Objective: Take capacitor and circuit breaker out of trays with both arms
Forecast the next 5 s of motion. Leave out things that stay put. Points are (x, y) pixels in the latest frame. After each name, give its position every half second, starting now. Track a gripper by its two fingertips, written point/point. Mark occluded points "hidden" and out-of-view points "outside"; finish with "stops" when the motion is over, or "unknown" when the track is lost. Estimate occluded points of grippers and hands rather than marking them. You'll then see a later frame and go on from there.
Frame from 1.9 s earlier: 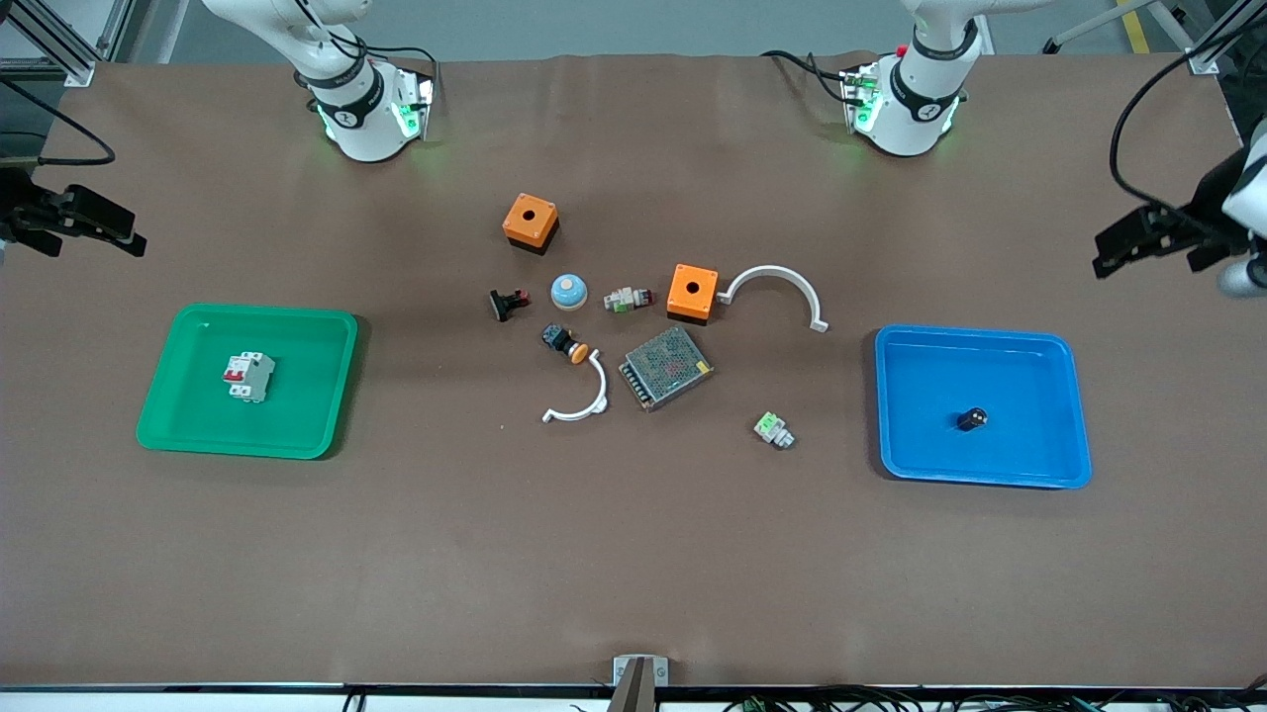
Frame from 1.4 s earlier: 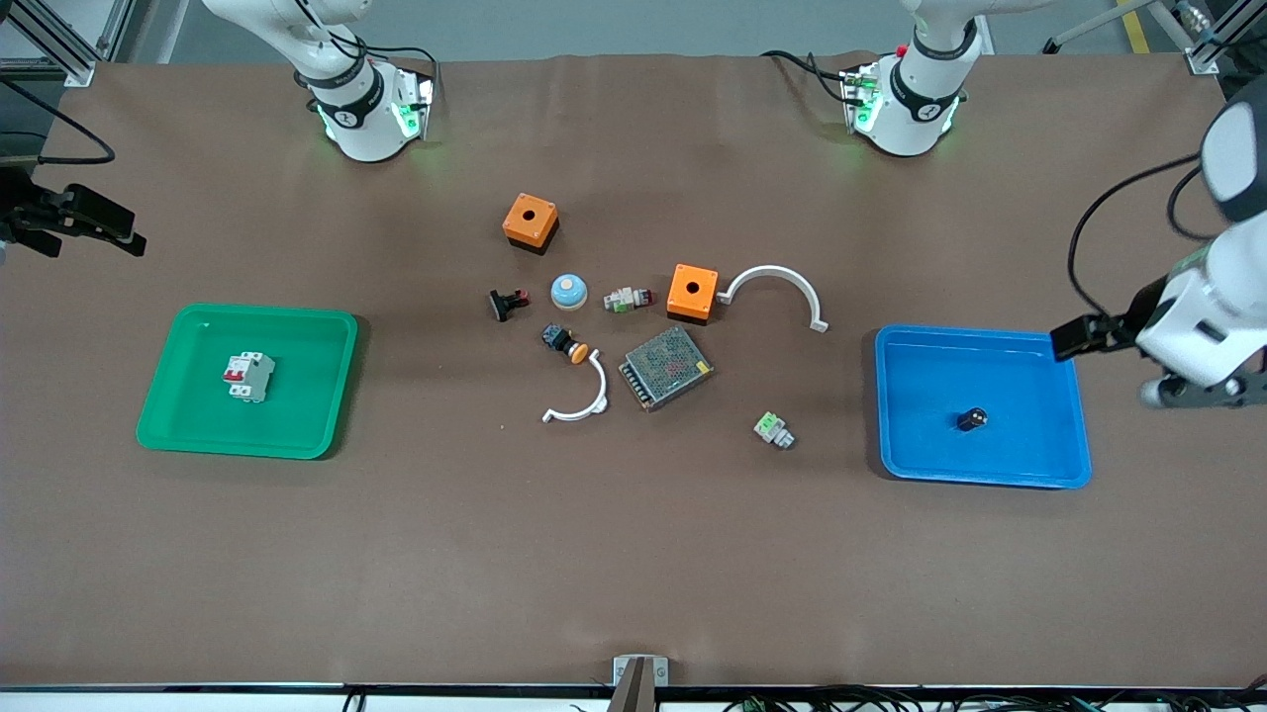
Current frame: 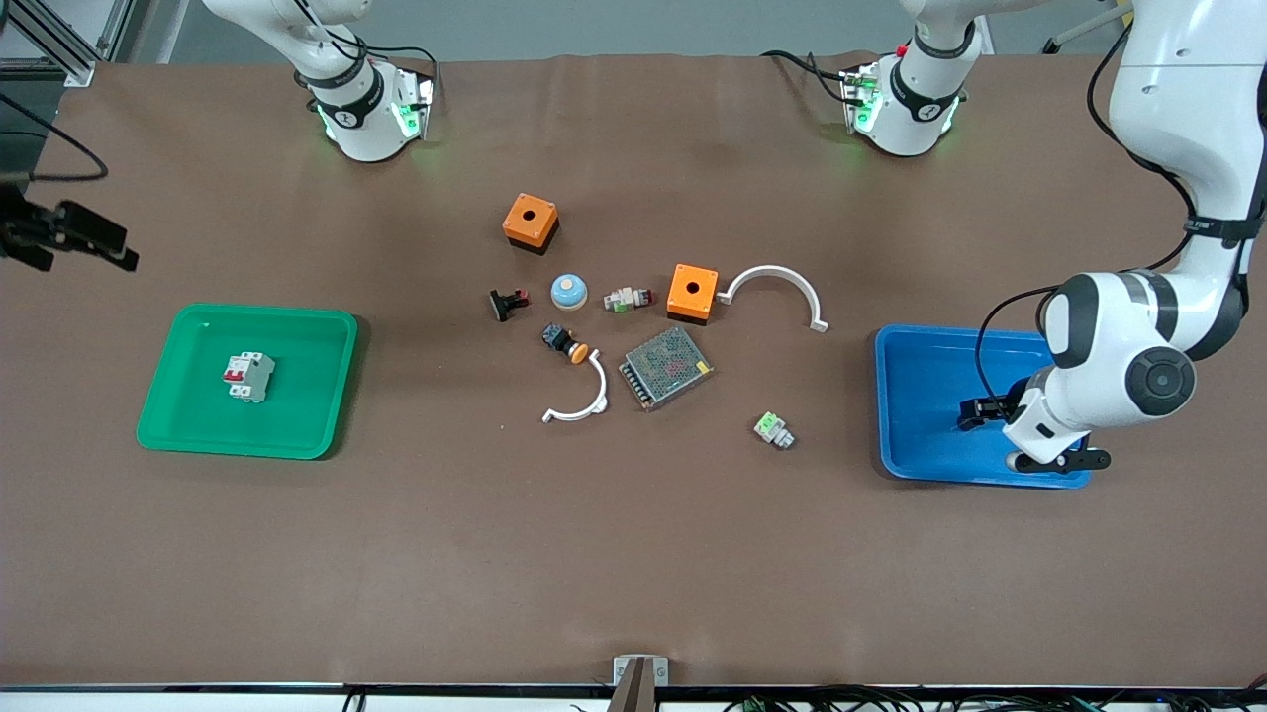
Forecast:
small black capacitor: (972, 419) (971, 419) (970, 419) (938, 413) (905, 408) (872, 402) (762, 369) (743, 374) (747, 371) stops
white and red circuit breaker: (247, 376) (247, 376) (247, 376) (247, 376) (247, 376) (247, 376) (284, 376) (413, 370) (460, 374) (504, 378) (525, 380)
robot's left gripper: (969, 414)/(1014, 411) (965, 417)/(1005, 415) (960, 423)/(995, 421) (967, 422)/(986, 421) (954, 432)/(974, 430) (870, 403)/(888, 397) (767, 369)/(784, 361) (746, 374)/(762, 365) (737, 387)/(774, 368) (779, 417)/(832, 389) (840, 453)/(898, 426)
robot's right gripper: (52, 263)/(131, 263) (87, 350)/(155, 354) (153, 382)/(208, 390) (203, 376)/(254, 382) (217, 374)/(260, 379) (235, 375)/(256, 377) (270, 375)/(292, 377) (403, 369)/(425, 372) (494, 367)/(515, 370) (523, 368)/(544, 371) (513, 375)/(534, 379)

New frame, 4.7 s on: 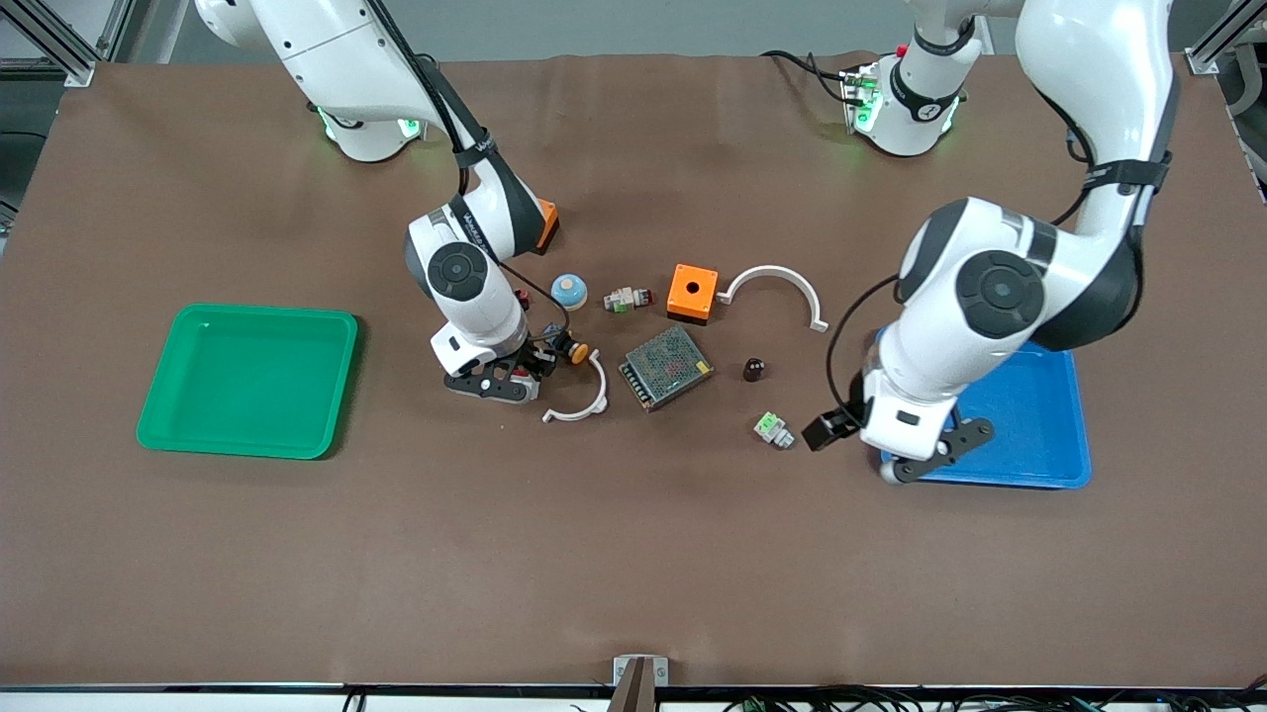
robot's left gripper: (817, 442)/(872, 415) (888, 442)/(951, 418) (1047, 343)/(1132, 325) (1108, 259)/(1197, 251) (1101, 233)/(1189, 226) (1103, 231)/(1190, 223) stops
robot's right gripper: (517, 372)/(538, 375) (515, 377)/(535, 381) (494, 387)/(535, 397) (366, 405)/(426, 411) (191, 372)/(255, 377) (101, 364)/(174, 367) (85, 357)/(161, 360) (92, 346)/(165, 350) (86, 296)/(159, 299) (82, 278)/(155, 280) (68, 261)/(143, 263)

